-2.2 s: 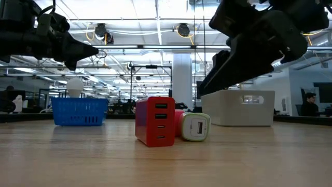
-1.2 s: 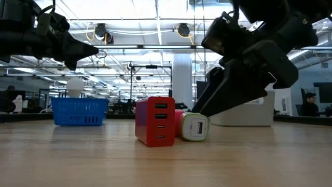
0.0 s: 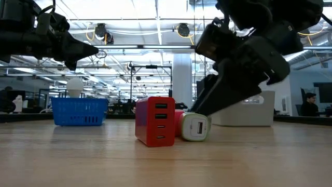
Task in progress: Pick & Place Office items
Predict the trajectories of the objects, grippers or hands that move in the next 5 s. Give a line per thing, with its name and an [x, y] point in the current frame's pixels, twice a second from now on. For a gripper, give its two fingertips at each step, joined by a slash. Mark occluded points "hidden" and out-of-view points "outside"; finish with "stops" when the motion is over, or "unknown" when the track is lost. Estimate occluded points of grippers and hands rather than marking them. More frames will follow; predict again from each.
white and grey USB charger: [201, 124] [201, 119] [202, 73] [212, 9] [226, 19] [239, 29] [244, 42] [236, 59] [228, 76] hidden hidden
robot's right gripper: [187, 117]/[182, 118] [184, 121]/[181, 121] [186, 75]/[182, 80] outside/[205, 5] [241, 34]/[238, 41] [245, 40]/[241, 47] [242, 37]/[238, 43] [219, 36]/[218, 41] [218, 72]/[220, 73] [220, 94]/[222, 94] [222, 104]/[225, 103]

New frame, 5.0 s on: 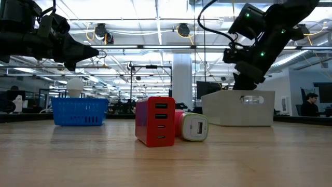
robot's left gripper: [98, 51]/[98, 51] [98, 50]/[97, 50] [98, 50]/[97, 50] [98, 51]/[97, 50] [97, 55]/[97, 55] [99, 60]/[99, 60] [132, 48]/[132, 48] [164, 87]/[163, 85] [179, 107]/[162, 107] [175, 125]/[158, 129] [170, 126]/[161, 128]
robot's right gripper: [222, 104]/[225, 103] [221, 67]/[223, 70] [238, 27]/[237, 29] [246, 47]/[246, 47] [246, 59]/[246, 59] [243, 58]/[243, 58] [242, 54]/[242, 54] [242, 55]/[242, 55] [243, 59]/[243, 60] stops

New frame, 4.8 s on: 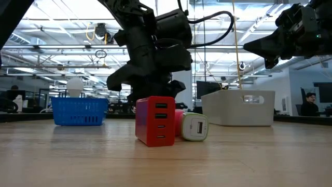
dark blue charger: hidden [170, 97] [147, 46] [120, 19] [96, 29] [89, 37] [91, 44] [93, 78] hidden hidden hidden
robot's left gripper: [171, 126]/[161, 129] [166, 102]/[158, 103] [155, 26]/[148, 23] [120, 22]/[118, 17] [96, 34]/[95, 29] [89, 44]/[86, 39] [91, 49]/[90, 44] [91, 80]/[92, 78] [86, 105]/[87, 104] [84, 115]/[85, 116] [90, 109]/[92, 110]
robot's right gripper: [243, 61]/[243, 62] [243, 62]/[243, 62] [243, 62]/[243, 62] [243, 64]/[242, 64] [242, 66]/[242, 66] stops

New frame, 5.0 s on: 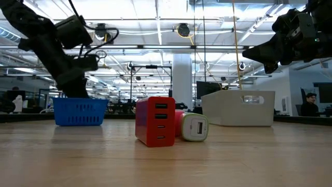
robot's left gripper: [90, 109]/[92, 110] [106, 59]/[104, 57] [90, 32]/[90, 32] [86, 54]/[86, 54] [86, 58]/[86, 58] [88, 52]/[87, 52] [88, 46]/[88, 46] [88, 52]/[87, 51] stops
robot's right gripper: [242, 68]/[242, 68] [242, 68]/[242, 68] [240, 68]/[240, 69] [239, 65]/[239, 65] [234, 65]/[234, 65] [216, 45]/[216, 45] [205, 28]/[203, 35] [186, 53]/[184, 56] [185, 95]/[184, 97] [174, 116]/[180, 106] [179, 120]/[182, 111]

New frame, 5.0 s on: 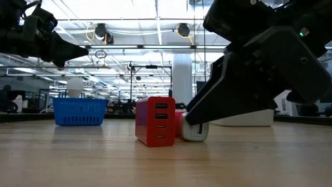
green and white USB charger: [194, 127] [190, 124] [191, 42] [223, 7] [242, 32] [241, 32] [225, 36] hidden hidden hidden hidden
robot's left gripper: [87, 51]/[87, 51] [87, 51]/[87, 51] [87, 52]/[87, 51] [87, 53]/[87, 53] [87, 54]/[87, 53] [88, 55]/[88, 54] [88, 54]/[88, 54] [88, 54]/[88, 54] [88, 54]/[88, 54] [88, 54]/[88, 54] [87, 58]/[87, 58]
robot's right gripper: [179, 120]/[182, 111] [181, 123]/[182, 118] [186, 50]/[186, 53] [224, 5]/[220, 13] [242, 34]/[238, 40] [245, 39]/[241, 45] [221, 35]/[221, 39] [224, 81]/[228, 82] [227, 104]/[231, 104] [221, 104]/[228, 103] [208, 47]/[210, 53]

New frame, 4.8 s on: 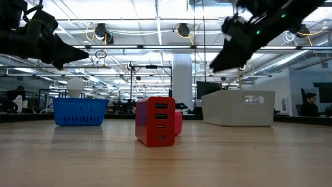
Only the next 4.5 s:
robot's left gripper: [88, 55]/[88, 54] [87, 59]/[87, 59] [87, 59]/[87, 59] [86, 65]/[86, 65] [86, 63]/[86, 63] [86, 62]/[86, 62] [85, 65]/[85, 65] stops
robot's right gripper: [206, 72]/[211, 76] [230, 45]/[229, 51] [235, 52]/[234, 53] [235, 54]/[235, 54] [235, 54]/[235, 55] [223, 49]/[223, 49] [193, 50]/[192, 51] [167, 55]/[162, 61] [163, 96]/[151, 93] [156, 121]/[146, 114]

